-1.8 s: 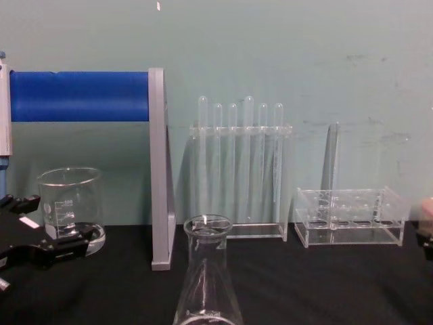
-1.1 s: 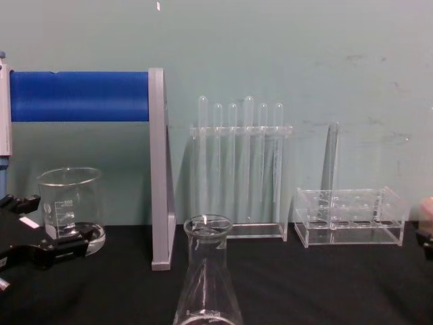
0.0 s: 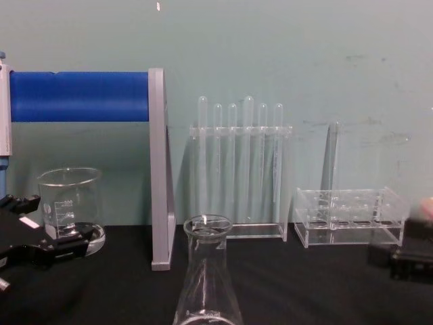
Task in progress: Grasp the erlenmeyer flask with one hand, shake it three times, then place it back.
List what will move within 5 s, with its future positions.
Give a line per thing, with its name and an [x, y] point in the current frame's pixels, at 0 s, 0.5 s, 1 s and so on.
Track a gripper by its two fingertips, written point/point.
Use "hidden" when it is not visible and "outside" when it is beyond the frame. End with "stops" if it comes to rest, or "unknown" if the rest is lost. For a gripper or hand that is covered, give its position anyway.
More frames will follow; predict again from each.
glass erlenmeyer flask: [208, 297] [208, 297] [208, 297] [208, 297] [208, 297] [208, 297] [208, 297] [207, 297] [220, 276] [235, 246] [255, 205]
robot's right gripper: [373, 247]/[411, 222] [311, 283]/[340, 247] [248, 299]/[278, 253] [207, 290]/[241, 247] [180, 275]/[217, 236] [169, 261]/[209, 226] [170, 260]/[208, 226] [178, 251]/[199, 233] [180, 249]/[198, 234] [212, 189]/[231, 178] [236, 139]/[256, 131]

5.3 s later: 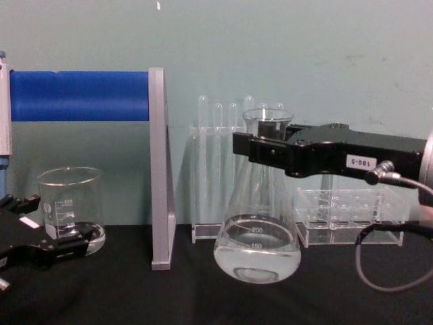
glass erlenmeyer flask: [260, 200] [244, 218] [195, 268] [184, 280] [227, 223] [280, 193] [280, 196] [237, 222] [204, 259] [217, 256] [260, 225]
robot's right gripper: [238, 138]/[259, 130] [220, 152]/[241, 143] [157, 186]/[178, 167] [142, 208]/[162, 183] [198, 152]/[221, 142] [279, 133]/[304, 131] [273, 135]/[297, 133] [202, 155]/[224, 145] [159, 194]/[179, 171] [159, 192]/[179, 170] [232, 161]/[255, 153]

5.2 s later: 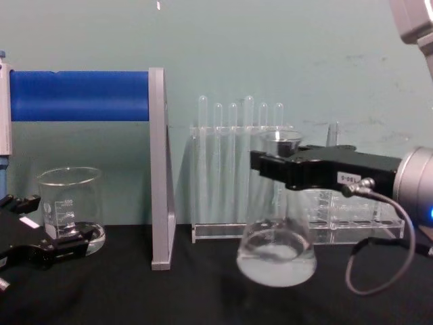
glass erlenmeyer flask: [277, 213] [271, 216] [264, 219] [235, 243] [210, 264] [217, 255] [233, 241] [274, 220] [297, 209] [271, 214] [242, 226]
robot's right gripper: [259, 155]/[282, 149] [283, 150]/[307, 146] [253, 156]/[275, 150] [199, 179]/[220, 166] [171, 203]/[189, 183] [165, 214]/[181, 191] [204, 176]/[225, 166] [262, 159]/[286, 154] [283, 155]/[306, 151] [251, 153]/[273, 148] [214, 163]/[235, 153]

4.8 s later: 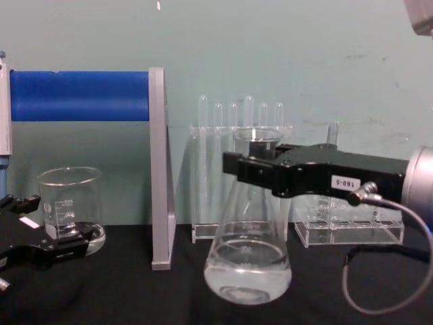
glass erlenmeyer flask: [250, 221] [230, 234] [228, 251] [228, 272] [229, 291] [229, 300] [230, 304] stops
robot's right gripper: [227, 158]/[249, 150] [204, 166]/[224, 155] [204, 185]/[223, 172] [202, 219]/[221, 205] [203, 243]/[222, 228] [203, 251]/[222, 236] [205, 255]/[224, 240] [200, 258]/[227, 237] [193, 265]/[235, 232] [236, 275]/[272, 238] [307, 236]/[345, 209]

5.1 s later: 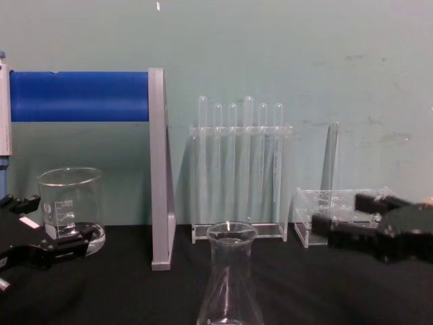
robot's right gripper: [316, 220]/[358, 198] [326, 216]/[380, 205] [323, 230]/[376, 219] stops

